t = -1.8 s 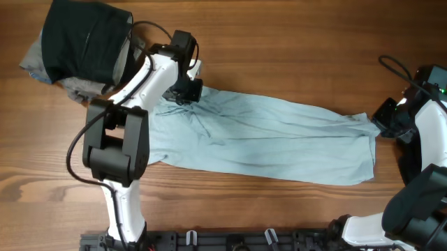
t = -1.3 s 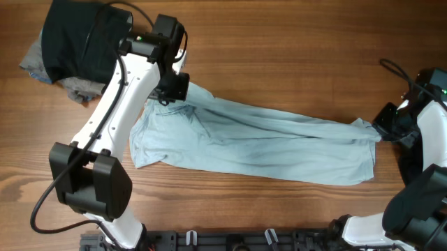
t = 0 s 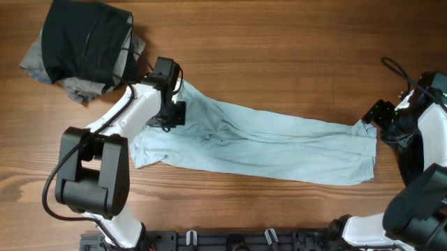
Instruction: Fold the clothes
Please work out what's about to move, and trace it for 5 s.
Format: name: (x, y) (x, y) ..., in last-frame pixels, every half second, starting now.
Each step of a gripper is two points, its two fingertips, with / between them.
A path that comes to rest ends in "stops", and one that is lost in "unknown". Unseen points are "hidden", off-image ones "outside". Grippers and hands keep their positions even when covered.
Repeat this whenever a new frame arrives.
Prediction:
light blue shirt: (244, 140) (242, 139) (242, 139) (239, 138) (236, 137) (234, 136) (223, 136) (219, 136) stops
robot's left gripper: (172, 122)/(172, 122) (163, 127)/(163, 127) (161, 92)/(173, 91) (168, 84)/(169, 84) (136, 96)/(149, 93) (129, 119)/(148, 114) (120, 125)/(122, 125) (113, 129)/(122, 124) stops
robot's right gripper: (364, 120)/(385, 138) (365, 119)/(385, 137) (365, 118)/(385, 137) (364, 118)/(385, 137) (365, 118)/(385, 136) (364, 118)/(385, 136) (343, 138)/(363, 158) (323, 136)/(336, 148) (347, 120)/(366, 137) (341, 142)/(342, 142) (348, 129)/(364, 140)

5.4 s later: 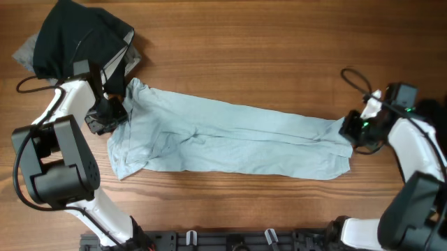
light blue shirt: (219, 136) (219, 136) (218, 136) (218, 134) (241, 129) (229, 130) (227, 130) (227, 130) (227, 131) (220, 131) (186, 129)
robot's left gripper: (112, 129)/(123, 122) (111, 130)/(126, 121) (118, 112)/(134, 102) (114, 107)/(132, 97) (114, 106)/(132, 96) (114, 106)/(132, 96) (114, 106)/(133, 96) (125, 120)/(150, 108) (156, 136)/(181, 129) (173, 140)/(173, 140) (144, 94)/(144, 94)
robot's right gripper: (339, 132)/(339, 132) (352, 125)/(371, 143) (325, 140)/(338, 152) (320, 152)/(320, 152) (368, 106)/(368, 106) (287, 110)/(287, 110) (245, 117)/(260, 119) (269, 120)/(269, 120) (270, 113)/(270, 113) (270, 113)/(270, 113) (284, 109)/(285, 109)

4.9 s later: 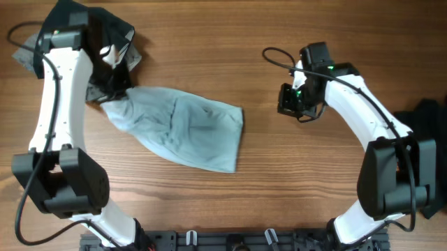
light blue shirt: (183, 128) (199, 136) stops
robot's left gripper: (127, 100)/(127, 100) (207, 117)/(212, 117) (170, 100)/(196, 99) (193, 119)/(193, 119) (205, 147)/(216, 148) (168, 82)/(190, 80) (192, 109)/(192, 109) (187, 118)/(209, 119) (175, 97)/(191, 94) (198, 111)/(198, 111) (194, 154)/(215, 155)
robot's right gripper: (279, 109)/(280, 109) (287, 109)/(287, 109) (285, 109)/(289, 110) (286, 110)/(289, 112) (285, 109)/(289, 110) (285, 108)/(289, 110) (285, 109)/(289, 110) (284, 108)/(289, 110) (284, 108)/(290, 110) (284, 108)/(290, 110) (280, 106)/(293, 110)

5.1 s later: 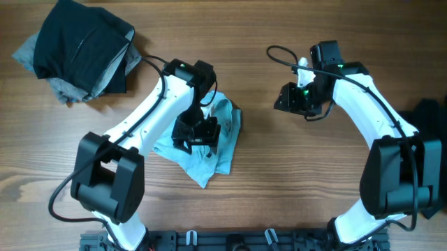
light blue shirt: (200, 135) (200, 133) (200, 132) (201, 132) (203, 131) (203, 122) (202, 108) (204, 107) (207, 104) (179, 90) (101, 27)
robot's left gripper: (193, 152)/(214, 152) (142, 110)/(155, 103) (138, 110)/(156, 101) (138, 111)/(158, 101) (161, 124)/(162, 124) (185, 130)/(185, 130) (158, 116)/(183, 100) (177, 116)/(201, 104) (204, 108)/(205, 107) (167, 72)/(168, 71) (72, 26)/(74, 24)
robot's right gripper: (274, 106)/(288, 108) (208, 105)/(225, 102) (211, 109)/(211, 109) (253, 94)/(265, 96) (230, 123)/(231, 123) (223, 118)/(223, 118) (225, 106)/(226, 107) (225, 115)/(225, 115) (224, 118)/(224, 119) (259, 84)/(259, 84) (263, 88)/(263, 88)

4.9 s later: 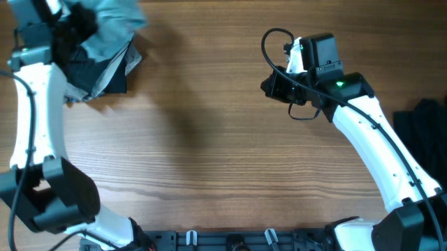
light blue shirt: (106, 24) (81, 38) (75, 40) stops
robot's left gripper: (90, 16)/(91, 16) (67, 85)/(86, 59) (65, 33)/(105, 32) (71, 87)/(123, 93) (69, 88)/(122, 92) (69, 88)/(121, 92) (69, 88)/(121, 92) (69, 88)/(121, 92) (88, 75)/(137, 83) (109, 128)/(150, 135) (119, 132)/(156, 137)
robot's right gripper: (262, 86)/(262, 86) (263, 90)/(263, 90) (285, 77)/(286, 77) (327, 133)/(371, 123) (332, 121)/(378, 113) (296, 134)/(332, 124) (293, 139)/(328, 129) stops

